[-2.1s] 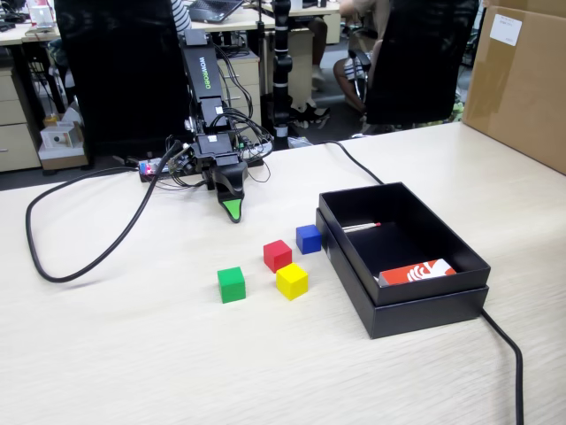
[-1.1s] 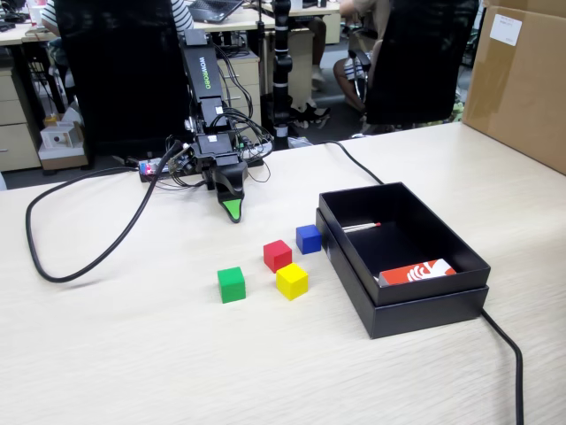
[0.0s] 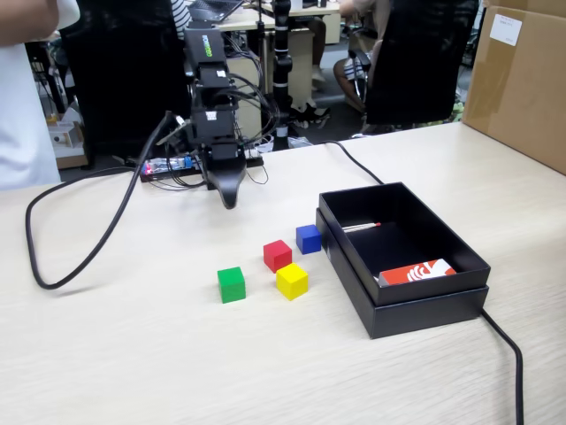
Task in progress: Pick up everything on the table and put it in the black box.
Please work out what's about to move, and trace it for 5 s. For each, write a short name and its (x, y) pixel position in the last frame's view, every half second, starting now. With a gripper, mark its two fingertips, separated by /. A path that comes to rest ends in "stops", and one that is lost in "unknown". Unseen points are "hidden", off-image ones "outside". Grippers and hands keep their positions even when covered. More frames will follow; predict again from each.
green cube: (232, 285) (232, 285) (239, 260) (246, 235) (364, 206) (378, 240) (381, 244) stops
black robot gripper: (229, 205)/(230, 207) (226, 249)/(226, 261) (236, 241)/(237, 255) (246, 234)/(249, 248) (361, 205)/(378, 211) (371, 233)/(388, 243) (320, 214)/(337, 229) (288, 205)/(303, 223) (295, 219)/(306, 234) (308, 225)/(317, 238) (329, 220)/(341, 234)

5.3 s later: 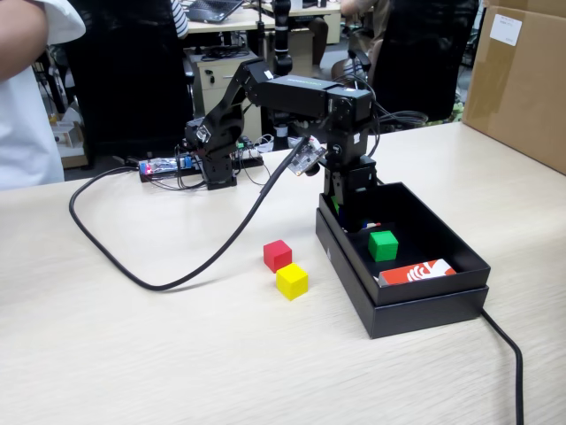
blue cube: (350, 220) (352, 235) stops
red cube: (278, 256) (278, 256) (278, 256) (278, 256) (279, 257) (282, 244) (287, 228) (291, 212) (363, 186) (372, 223) (373, 222)
black robot gripper: (341, 217)/(356, 231) (346, 193)/(367, 197) (264, 186)/(280, 197) (268, 209)/(281, 221) (272, 233)/(282, 244) (277, 229)/(286, 241) (282, 219)/(292, 231) (286, 209)/(297, 221) (356, 185)/(375, 191) (363, 218)/(384, 228) (316, 184)/(341, 182)

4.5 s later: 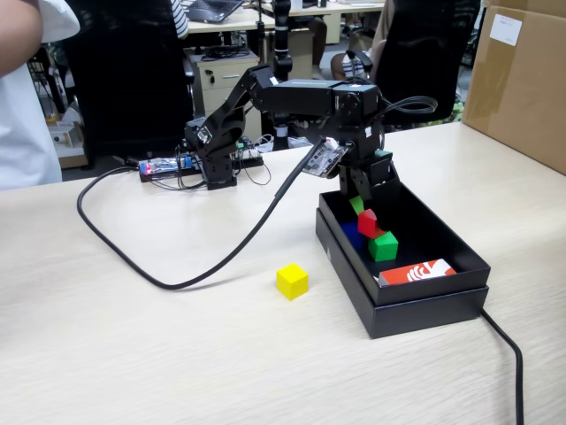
yellow cube: (292, 282) (292, 282) (303, 250) (313, 219) (324, 188) (334, 180) (342, 206) (345, 217) stops
black robot gripper: (363, 218)/(384, 228) (316, 184)/(341, 182) (317, 181)/(340, 181) (318, 178)/(339, 181) (319, 175)/(338, 180) (323, 178)/(343, 185) (331, 191)/(356, 197) (300, 158)/(325, 143) (238, 176)/(239, 162) (235, 208)/(237, 189) (236, 221)/(240, 197)

